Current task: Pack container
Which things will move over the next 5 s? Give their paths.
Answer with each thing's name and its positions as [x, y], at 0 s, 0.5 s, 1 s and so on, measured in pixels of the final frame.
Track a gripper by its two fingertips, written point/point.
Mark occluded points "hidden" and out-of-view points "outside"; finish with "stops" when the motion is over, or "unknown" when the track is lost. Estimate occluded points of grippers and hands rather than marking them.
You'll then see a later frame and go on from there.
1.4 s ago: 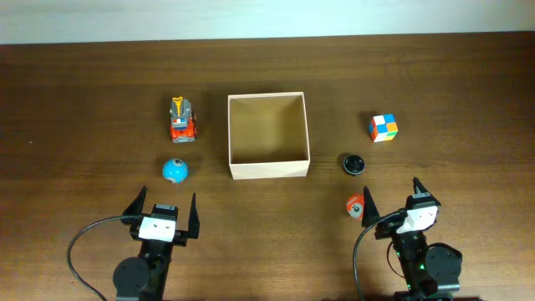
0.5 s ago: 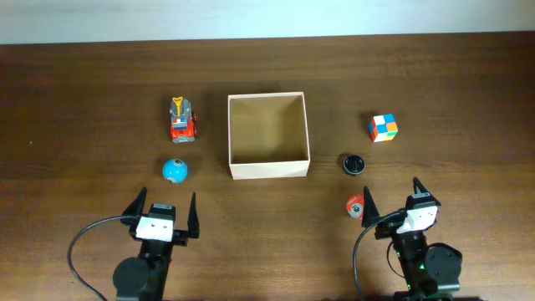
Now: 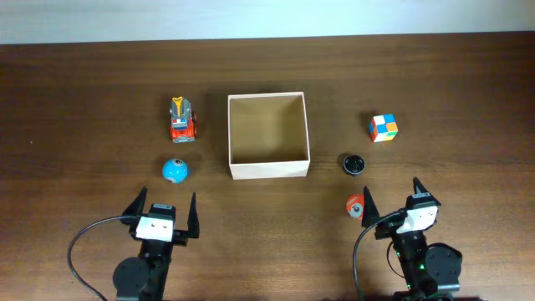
robot's right gripper: [366, 188]/[409, 180] [366, 188]/[409, 180] [354, 195]/[394, 180] [354, 195]/[394, 177] [372, 166]/[418, 157] [382, 129]/[430, 128] [371, 118]/[414, 116] [367, 107]/[407, 98] [372, 123]/[409, 116] [367, 133]/[402, 127] [369, 131]/[396, 125]

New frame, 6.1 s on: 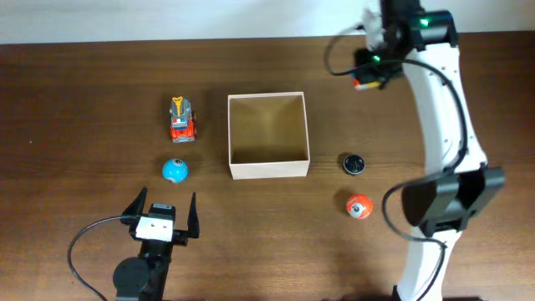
multicolored puzzle cube: [366, 77] [283, 91] hidden [276, 116] [276, 127] stops
robot's right gripper: [354, 76]/[370, 72] [268, 96]/[287, 91] [266, 114]/[284, 110] [268, 118]/[285, 115] [269, 124]/[291, 121] [263, 68]/[304, 62] [319, 55]/[372, 47] [362, 155]/[409, 149] [348, 170]/[389, 169] [337, 162]/[375, 160] [336, 162]/[373, 160]

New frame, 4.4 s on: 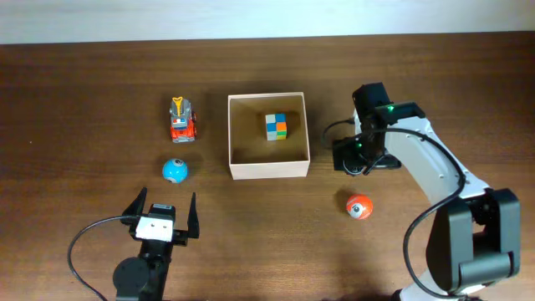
robot's right gripper: [338, 164]/[376, 163] [336, 161]/[373, 160] [335, 161]/[371, 159] [333, 165]/[369, 163] [334, 171]/[368, 170] [340, 166]/[360, 165] stops

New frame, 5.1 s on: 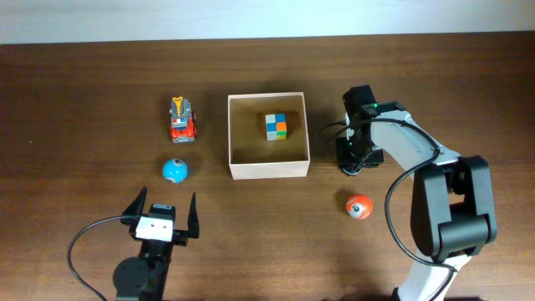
small black round disc: [351, 165] [355, 123] hidden hidden [287, 145] stops
robot's right gripper: [343, 166]/[359, 165] [343, 120]/[361, 120] [271, 118]/[290, 113] [266, 137]/[285, 132] [267, 136]/[289, 130] [299, 80]/[345, 76] [353, 126]/[405, 128] [383, 184]/[434, 202] [351, 177]/[393, 194] [348, 191]/[388, 206] [338, 209]/[375, 225]

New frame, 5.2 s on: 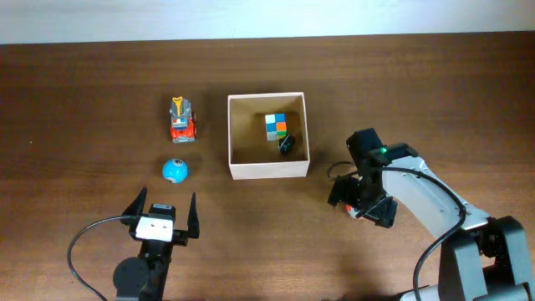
orange ball with eye: [359, 206] [359, 206] [359, 206] [359, 206] [359, 206] [359, 206] [358, 208] [356, 159] [333, 131] [299, 140] [258, 151]
robot's right gripper: [336, 206]/[373, 222] [338, 203]/[375, 217] [338, 203]/[375, 215] [337, 204]/[375, 213] [339, 204]/[373, 212] [344, 205]/[369, 210] [350, 206]/[364, 209] [350, 167]/[365, 170] [289, 114]/[306, 113] [268, 135]/[287, 134] [270, 135]/[297, 134]

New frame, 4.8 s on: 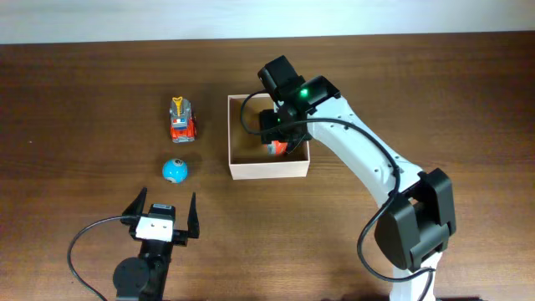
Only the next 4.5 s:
orange ball with eye: [278, 145] [260, 155] [278, 156] stops
robot's right gripper: [266, 135]/[290, 134] [283, 109]/[323, 109] [360, 82]/[411, 85] [402, 173]/[458, 182] [388, 172]/[435, 184] [404, 166]/[448, 178] [400, 169]/[440, 181] [399, 175]/[438, 187] [415, 197]/[463, 208] [408, 212]/[457, 222]

